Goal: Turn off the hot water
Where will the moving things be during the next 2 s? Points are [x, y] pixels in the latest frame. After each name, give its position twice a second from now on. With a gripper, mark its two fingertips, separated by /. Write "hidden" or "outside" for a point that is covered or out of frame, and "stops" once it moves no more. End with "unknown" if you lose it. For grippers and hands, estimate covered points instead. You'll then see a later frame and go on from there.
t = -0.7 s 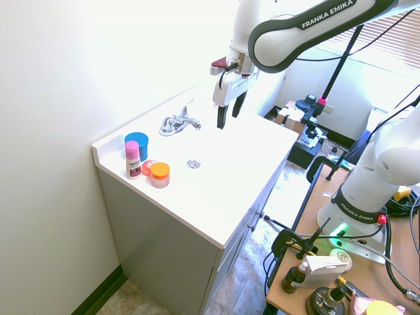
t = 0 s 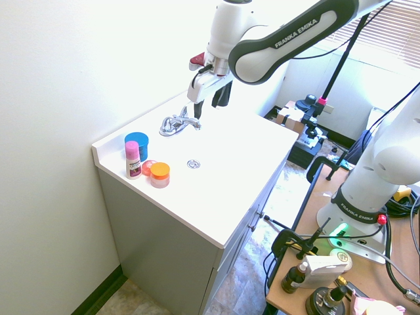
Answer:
white robot gripper with black fingers: [198, 119]/[214, 107] [189, 120]/[205, 108] [180, 121]/[197, 110] [170, 124]/[186, 111] [163, 125]/[180, 112]

